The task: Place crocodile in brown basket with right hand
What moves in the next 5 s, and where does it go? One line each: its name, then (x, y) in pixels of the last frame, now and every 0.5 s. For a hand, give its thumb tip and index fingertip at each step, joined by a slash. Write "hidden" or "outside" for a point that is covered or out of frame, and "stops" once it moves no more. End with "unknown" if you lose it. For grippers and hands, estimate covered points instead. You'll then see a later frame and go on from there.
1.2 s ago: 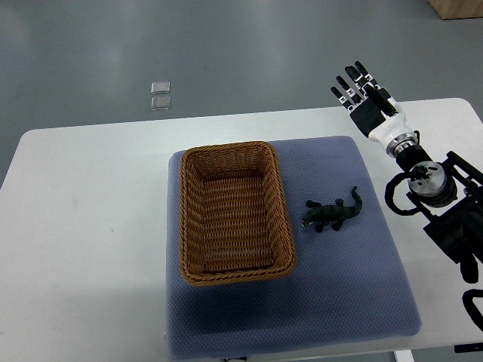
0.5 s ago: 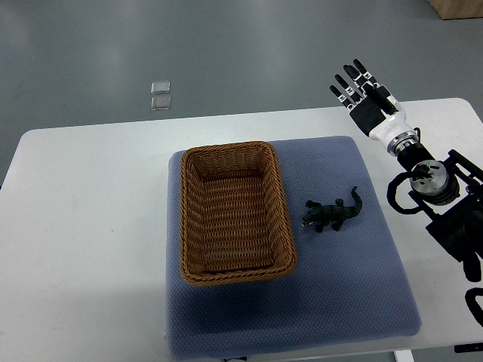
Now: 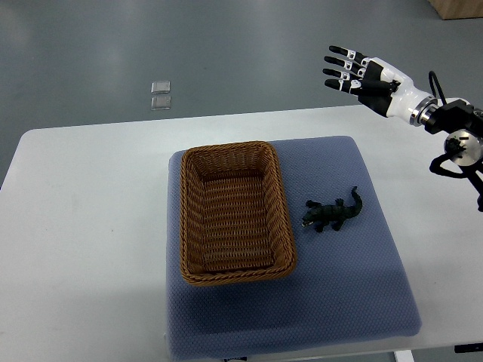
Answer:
dark green toy crocodile: (332, 213) (332, 213) (332, 213) (332, 213) (332, 213) (332, 214) (333, 216) (332, 215) (337, 196) (339, 164) (305, 143)
right robot hand: (353, 84)/(325, 83) (340, 142)/(313, 117) (346, 185)/(317, 148) (351, 206)/(320, 172) (347, 218)/(317, 185) (345, 223)/(318, 195) (348, 223)/(325, 207) (347, 221)/(330, 210) (352, 200)/(337, 190) (355, 166)/(340, 157) (323, 145)/(307, 136)

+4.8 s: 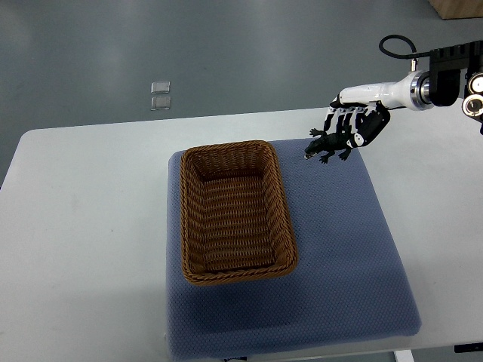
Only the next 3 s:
dark green toy crocodile: (335, 142) (261, 145) (228, 184) (228, 209) (232, 218) stops
right robot hand: (353, 144)/(337, 135) (281, 147)/(264, 137) (245, 186)/(231, 176) (242, 208)/(227, 190) (272, 185)/(254, 165) (319, 135)/(296, 119) (366, 86)/(338, 73)

